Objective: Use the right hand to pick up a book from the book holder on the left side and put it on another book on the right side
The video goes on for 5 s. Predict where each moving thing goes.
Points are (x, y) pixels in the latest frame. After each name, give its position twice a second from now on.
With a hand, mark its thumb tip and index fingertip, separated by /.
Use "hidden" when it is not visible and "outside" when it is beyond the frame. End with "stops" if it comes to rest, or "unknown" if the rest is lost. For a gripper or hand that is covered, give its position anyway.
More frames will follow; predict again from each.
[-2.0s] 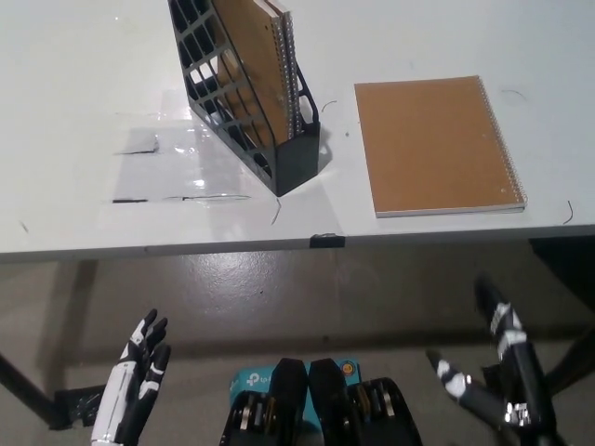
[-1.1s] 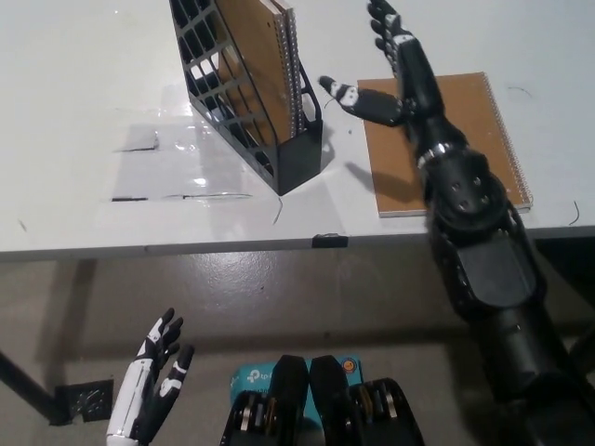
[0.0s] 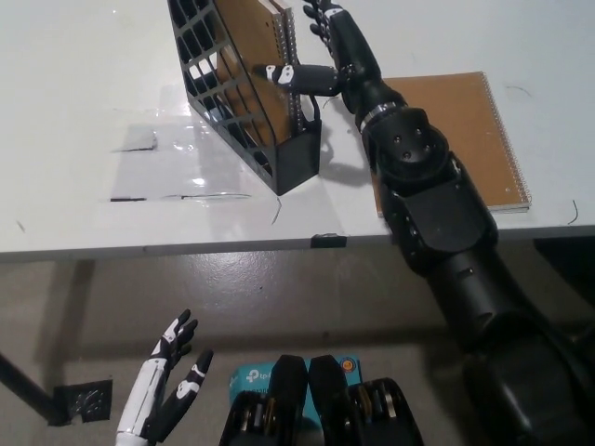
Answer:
left robot hand: (209, 351)/(188, 310) (215, 352)/(196, 311) (212, 350)/(200, 309) (217, 350)/(204, 309) (216, 350)/(206, 310) (218, 350)/(207, 311) (218, 350)/(209, 312) (218, 350)/(209, 311) (220, 348)/(211, 310) (224, 348)/(213, 308) (221, 343)/(214, 306)
right robot hand: (254, 69)/(309, 0) (250, 81)/(295, 0) (244, 78)/(291, 0) (234, 64)/(287, 0) (234, 56)/(288, 0) (242, 41)/(297, 0) (248, 48)/(301, 0) (254, 81)/(297, 1) (246, 80)/(289, 0) (223, 58)/(273, 0) (236, 84)/(281, 2)

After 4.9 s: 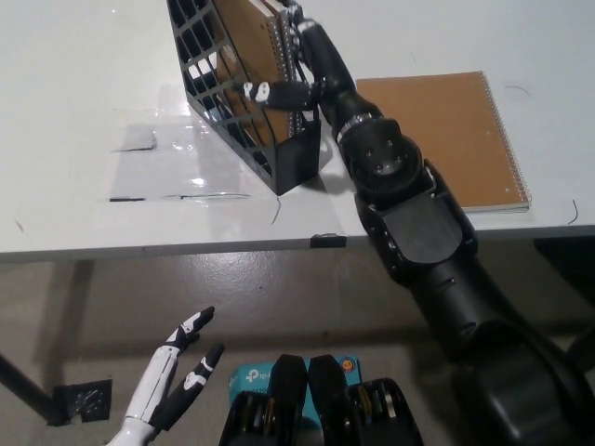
brown spiral notebook: (246, 56) (233, 55) (232, 51) (245, 36) (277, 18) (345, 40) (402, 73) (416, 64) (419, 65) (416, 67) (412, 69)
brown spiral notebook: (255, 52) (241, 52) (239, 48) (252, 34) (283, 17) (348, 41) (403, 79) (416, 71) (420, 71) (417, 73) (413, 75)
left robot hand: (221, 345)/(213, 308) (221, 336)/(216, 300) (227, 335)/(221, 300) (232, 334)/(225, 299) (235, 334)/(229, 299) (236, 336)/(232, 304) (234, 342)/(230, 309) (228, 347)/(224, 313) (222, 339)/(217, 304) (219, 317)/(208, 275) (190, 263)/(192, 226)
right robot hand: (232, 87)/(280, 0) (249, 69)/(285, 12) (254, 62)/(286, 12) (282, 23)/(313, 4) (328, 0)/(355, 0) (374, 0)/(400, 0) outside outside outside (531, 90)/(587, 27) (456, 242)/(521, 130)

